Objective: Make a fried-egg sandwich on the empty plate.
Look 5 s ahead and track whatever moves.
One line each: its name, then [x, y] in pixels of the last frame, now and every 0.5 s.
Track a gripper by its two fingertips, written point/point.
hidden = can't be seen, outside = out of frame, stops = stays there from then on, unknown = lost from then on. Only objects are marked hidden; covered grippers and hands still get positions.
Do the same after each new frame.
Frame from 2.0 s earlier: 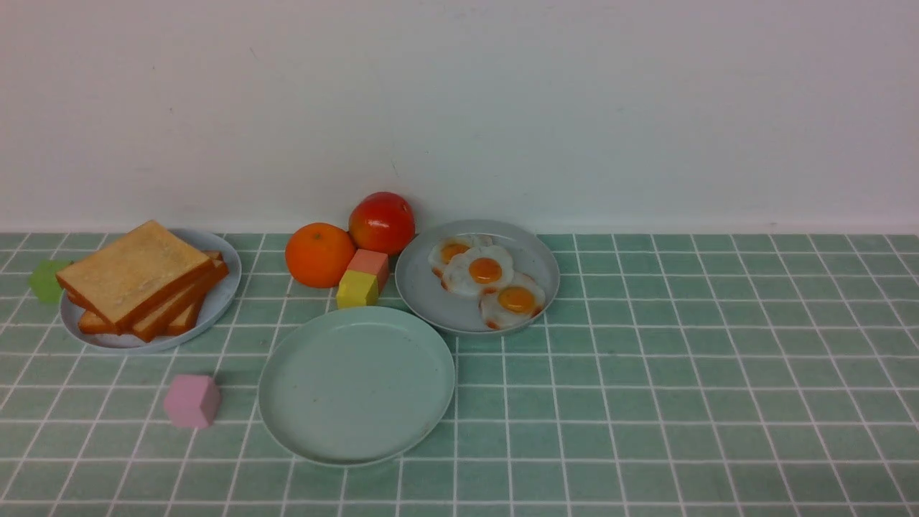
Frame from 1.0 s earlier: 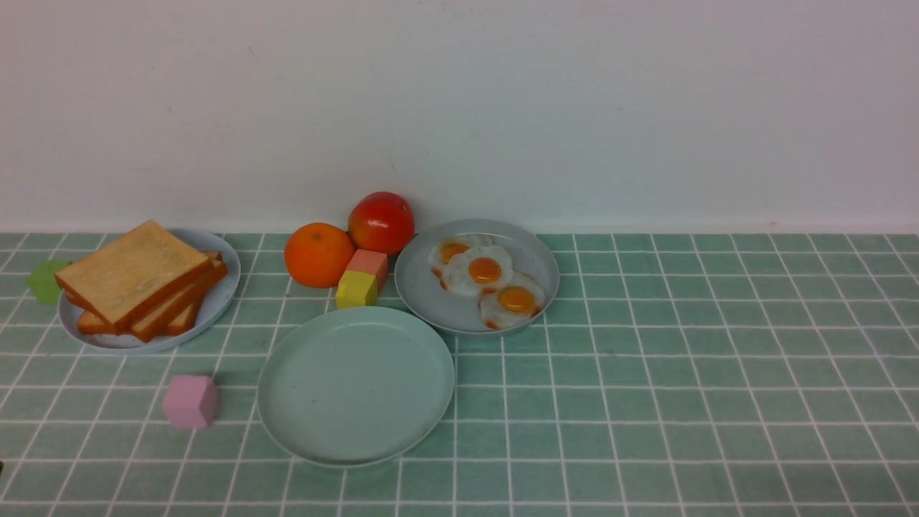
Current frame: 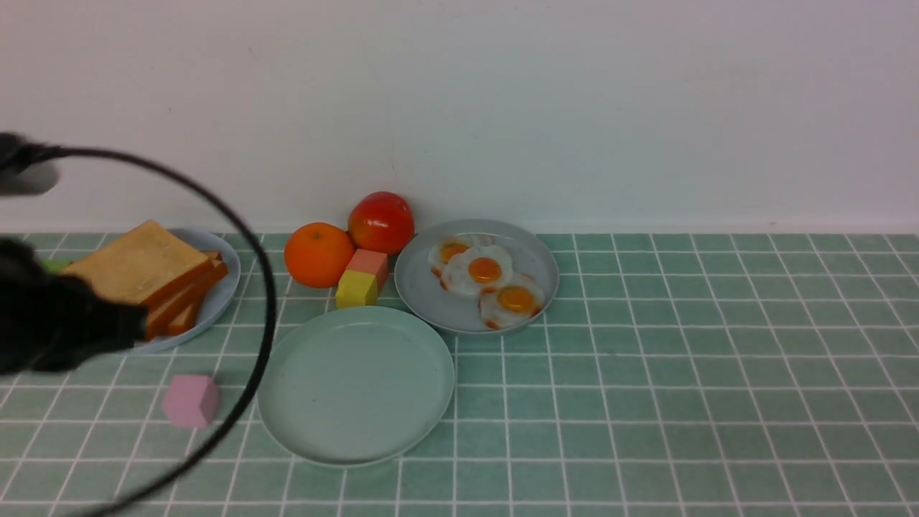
toast slice: [135, 273] [135, 273] [135, 273] [134, 271] [153, 271] [259, 301] [364, 381] [364, 388] stops
robot's left gripper: [123, 339]/[126, 339] [156, 288]/[156, 288] [102, 265]/[127, 275] [121, 298]/[156, 314] [131, 303]/[134, 304] [274, 348]/[277, 350] [356, 404]/[362, 411] [350, 307]/[372, 319] [120, 405]/[120, 405] [104, 459]/[104, 459] [105, 456]/[105, 456]
robot's right gripper: outside outside outside outside outside outside outside [791, 333]/[819, 315] [600, 269]/[615, 266] [509, 244]/[534, 243] [491, 253]/[517, 255]

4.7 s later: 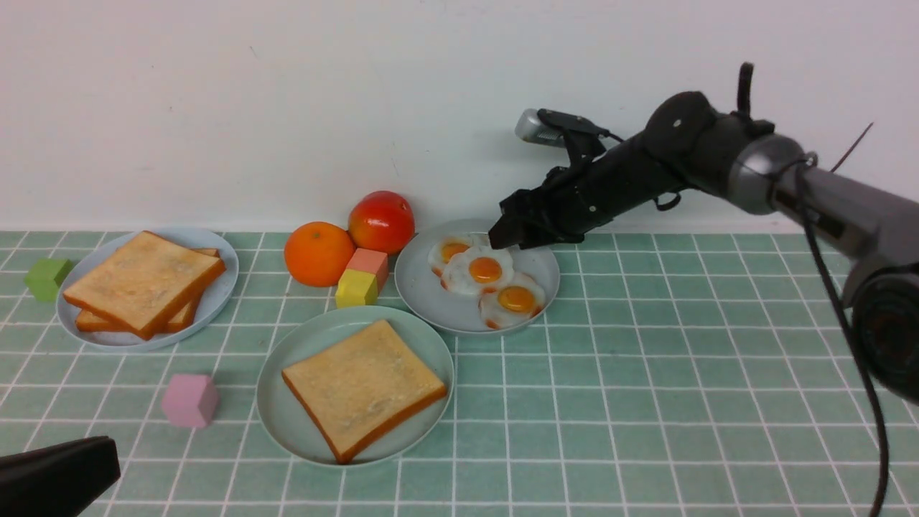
fried egg: [480, 271] [480, 271] [478, 273] [477, 272] [497, 263] [428, 333] [335, 364] [350, 365] [356, 382] stops
robot's left gripper: [105, 458]/[105, 458] [105, 456]/[105, 456] [106, 457]/[106, 457] [106, 459]/[106, 459] [98, 457]/[98, 457] [77, 443]/[78, 443] [70, 445]/[72, 445] [66, 457]/[68, 458] [67, 457]/[71, 459] [180, 412]/[180, 412] [146, 279]/[146, 279]
robot's right gripper: [493, 238]/[518, 238] [487, 252]/[512, 255] [483, 254]/[509, 259] [496, 261]/[504, 263] [534, 194]/[538, 197] [435, 310]/[441, 311] [361, 322]/[367, 325] [374, 335]/[381, 339] [407, 286]/[435, 302] [703, 224]/[704, 224] [847, 337]/[849, 336]

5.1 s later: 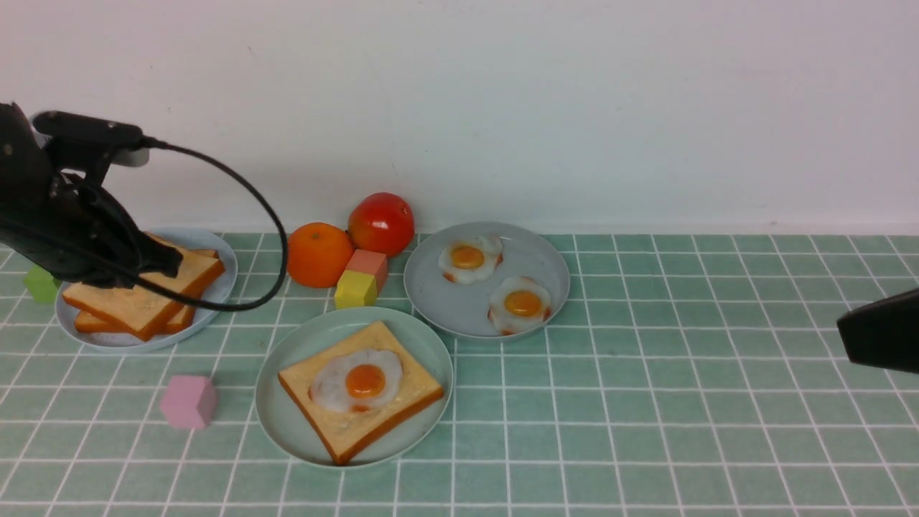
toast slice: [145, 284] [145, 284] [136, 261] [216, 280] [347, 342] [353, 368] [353, 373] [350, 381] stops
robot's left gripper: [133, 274]/[134, 274] [137, 296]/[174, 312] [149, 303]/[156, 307] [224, 241]/[228, 243] [355, 374]/[358, 378] [363, 387]/[367, 392] [345, 395]/[365, 415] [350, 339]/[360, 345] [149, 410]/[149, 410] outside outside
robot's right gripper: [850, 337]/[852, 336] [839, 377]/[842, 375] [825, 386]/[829, 384] [823, 387]/[829, 383] [822, 388]/[828, 383] [820, 389]/[827, 383] [820, 390]/[828, 383] outside outside outside outside

